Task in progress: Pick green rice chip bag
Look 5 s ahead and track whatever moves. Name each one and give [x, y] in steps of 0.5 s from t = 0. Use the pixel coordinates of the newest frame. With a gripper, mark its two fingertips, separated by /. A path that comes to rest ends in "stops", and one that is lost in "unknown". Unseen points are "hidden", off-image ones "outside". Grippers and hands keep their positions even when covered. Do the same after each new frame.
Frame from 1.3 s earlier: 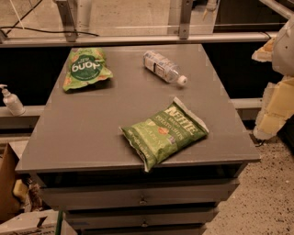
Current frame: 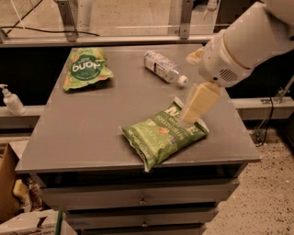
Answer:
green Dang rice chip bag: [86, 68] [86, 68] [86, 68] [86, 68] [86, 68] [86, 68] [86, 68] [86, 68] [86, 65] [86, 62] [91, 60]
robot gripper with yellow fingers: [183, 124]/[187, 59] [165, 116]/[174, 56] [152, 111]/[163, 53] [139, 105]/[151, 48] [117, 97]/[130, 45] [103, 96]/[118, 47] [94, 93]/[109, 49] [87, 90]/[102, 51] [86, 84]/[98, 55] [87, 78]/[96, 61] [92, 73]/[97, 64]

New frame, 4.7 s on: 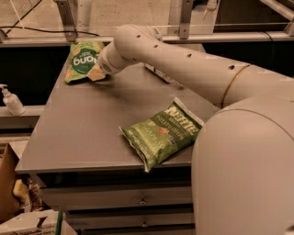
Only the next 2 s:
green Dang rice chip bag: [87, 61] [93, 59] [93, 53] [92, 46] [90, 39]
robot gripper with yellow fingers: [88, 77]/[96, 64] [93, 71]/[97, 65] [94, 58]/[97, 54] [93, 42]/[95, 38] [91, 26]/[93, 22]

